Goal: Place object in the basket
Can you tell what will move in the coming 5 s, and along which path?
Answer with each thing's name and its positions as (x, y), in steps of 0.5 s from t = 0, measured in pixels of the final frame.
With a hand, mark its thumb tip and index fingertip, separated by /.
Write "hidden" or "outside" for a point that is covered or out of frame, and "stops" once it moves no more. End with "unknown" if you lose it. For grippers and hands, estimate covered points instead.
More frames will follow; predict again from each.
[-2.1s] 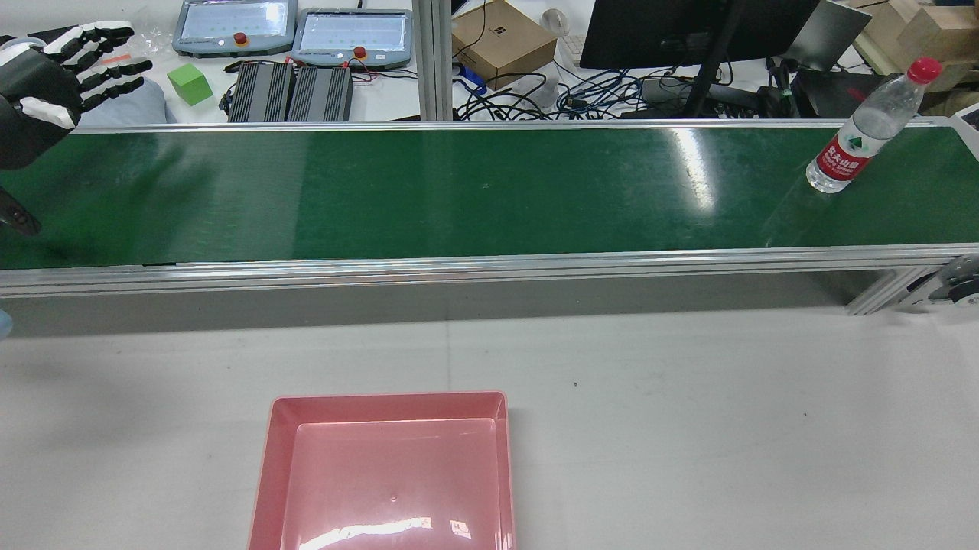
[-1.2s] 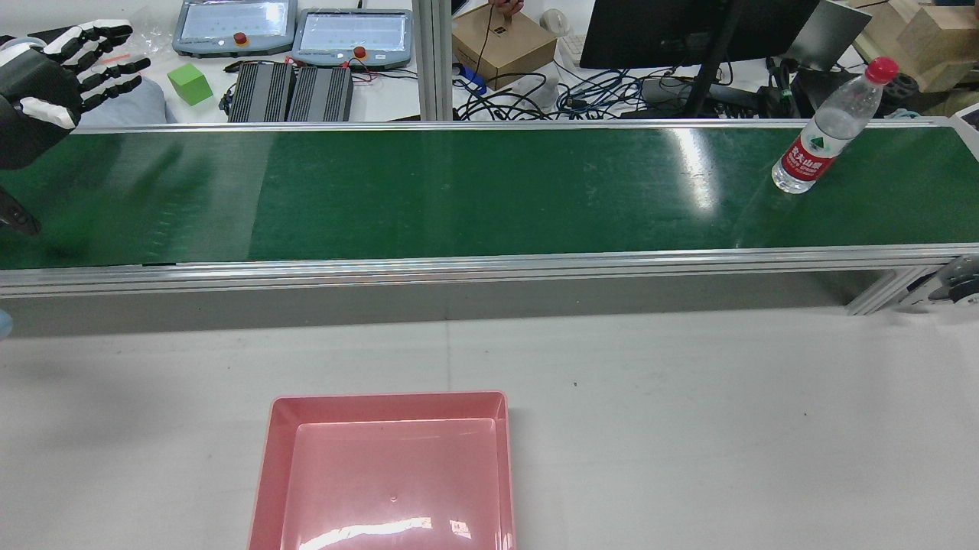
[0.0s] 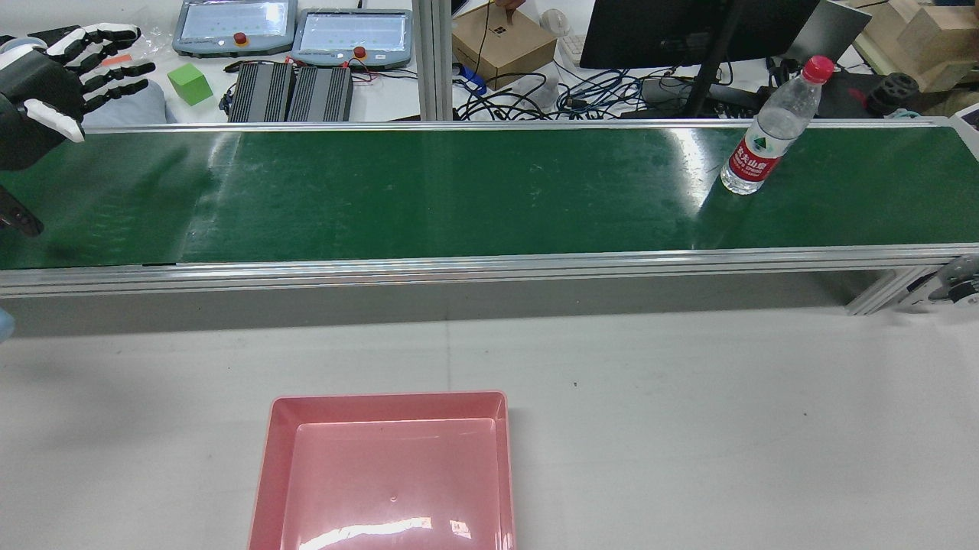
clear water bottle with red cap and label: (773, 131) (749, 131) (728, 131) (703, 131) (681, 131) (660, 131) (637, 131) (611, 131) (586, 131) (563, 131) (540, 131)
black and white robot hand: (81, 139)/(139, 34) (109, 145)/(141, 31) (104, 144)/(139, 29) (103, 142)/(139, 31) (102, 140)/(139, 32) (101, 139)/(139, 31) (96, 142)/(137, 29) (96, 140)/(135, 27) stops

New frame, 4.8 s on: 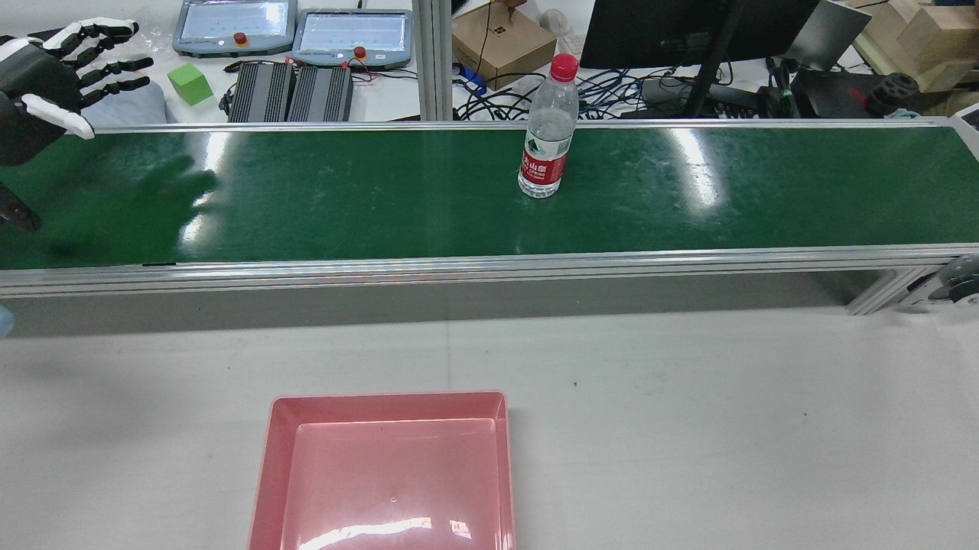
clear water bottle with red cap and label: (548, 131) (524, 131) (501, 131) (475, 131) (450, 131) (425, 131) (400, 131) (373, 130) (349, 131) (322, 131) (295, 131)
black and white robot hand: (92, 136)/(138, 27) (87, 134)/(132, 24) (89, 133)/(135, 23) (87, 129)/(139, 19) (121, 146)/(168, 33) (166, 171)/(191, 63) (185, 168)/(205, 59) (193, 158)/(214, 36) (202, 162)/(224, 44) (213, 170)/(239, 60) (226, 168)/(250, 62)

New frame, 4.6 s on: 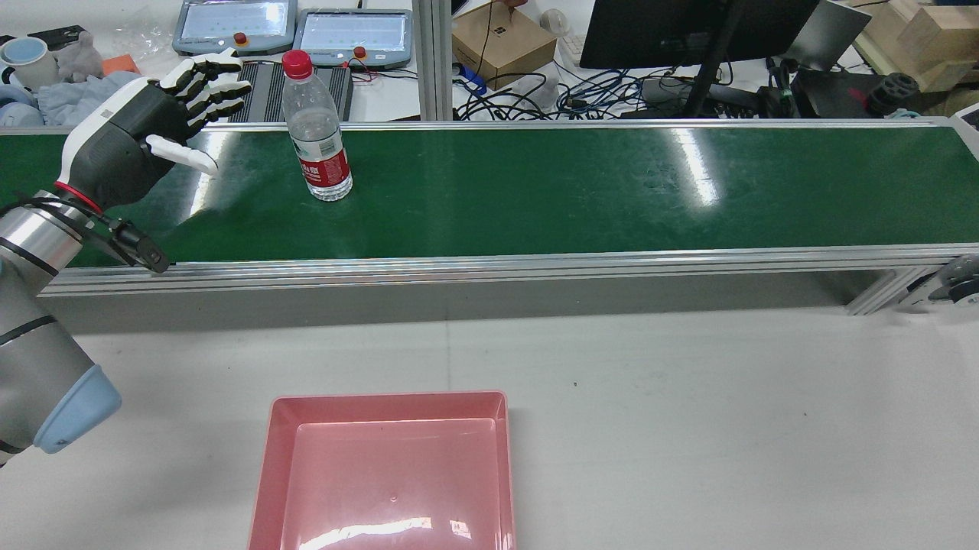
clear water bottle with red cap and label: (317, 131) (291, 131) (265, 131) (248, 131) (235, 131) (277, 166) (319, 201) (356, 265) (356, 334) (333, 361) (342, 371)
black and white robot hand: (216, 171)/(242, 63) (228, 168)/(252, 62) (240, 164)/(262, 61) (259, 161)/(271, 79) (280, 158)/(281, 102) (322, 194)/(326, 130) (365, 230)/(371, 158) (397, 326)/(413, 216) (382, 413)/(420, 270) (353, 427)/(411, 275) (343, 410)/(430, 251)

